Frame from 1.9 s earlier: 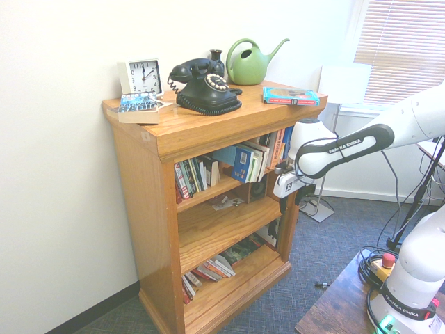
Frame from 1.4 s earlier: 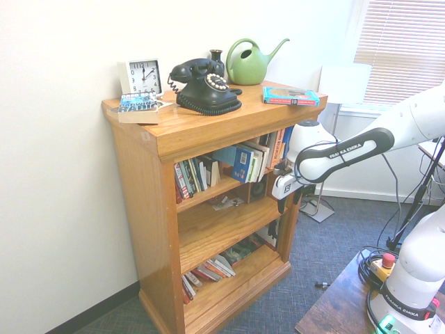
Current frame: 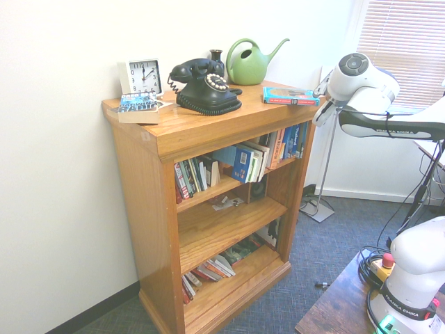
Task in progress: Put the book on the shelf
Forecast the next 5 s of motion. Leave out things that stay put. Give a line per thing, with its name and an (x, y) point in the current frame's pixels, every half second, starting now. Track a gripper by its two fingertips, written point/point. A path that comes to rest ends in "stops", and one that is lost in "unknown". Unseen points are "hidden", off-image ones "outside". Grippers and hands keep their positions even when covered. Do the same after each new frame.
teal and red book: (291, 96) (291, 96) (291, 96) (291, 96) (291, 96) (291, 94) (293, 86) (299, 93) (306, 115) (311, 146) (304, 165)
gripper: (336, 107)/(321, 123) (329, 94)/(317, 113) (313, 89)/(304, 109) (306, 89)/(297, 109) (305, 91)/(300, 104) (305, 94)/(302, 100) (304, 91)/(302, 95) (323, 86)/(320, 89) (319, 116)/(316, 119) (317, 138)/(314, 141) (306, 152)/(304, 155)

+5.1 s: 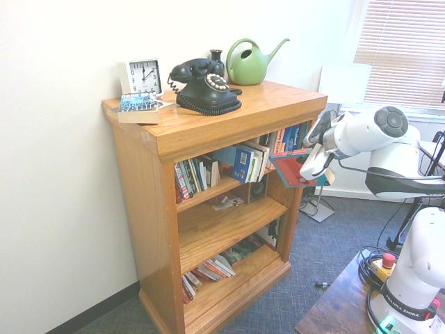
teal and red book: (302, 168) (276, 173) (264, 166) (257, 164) (251, 164) (241, 170) (229, 172) (227, 165) (228, 165) stops
black paperback book: (209, 170) (209, 170) (209, 170) (209, 170) (209, 170) (208, 170) (201, 166) stops
gripper: (302, 155)/(299, 158) (280, 160)/(278, 163) (270, 153)/(268, 156) (252, 160)/(250, 163) (253, 149)/(251, 152) (245, 156)/(243, 159) (236, 163)/(234, 165) (233, 154)/(231, 157) (233, 152)/(231, 155) (234, 152)/(232, 154) (238, 150)/(234, 155)

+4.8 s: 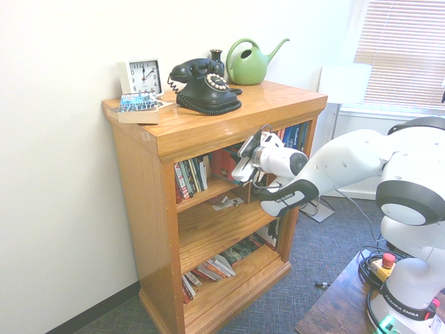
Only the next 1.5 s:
gripper: (235, 151)/(233, 155) (240, 148)/(233, 159) (252, 150)/(241, 165) (265, 154)/(254, 169)

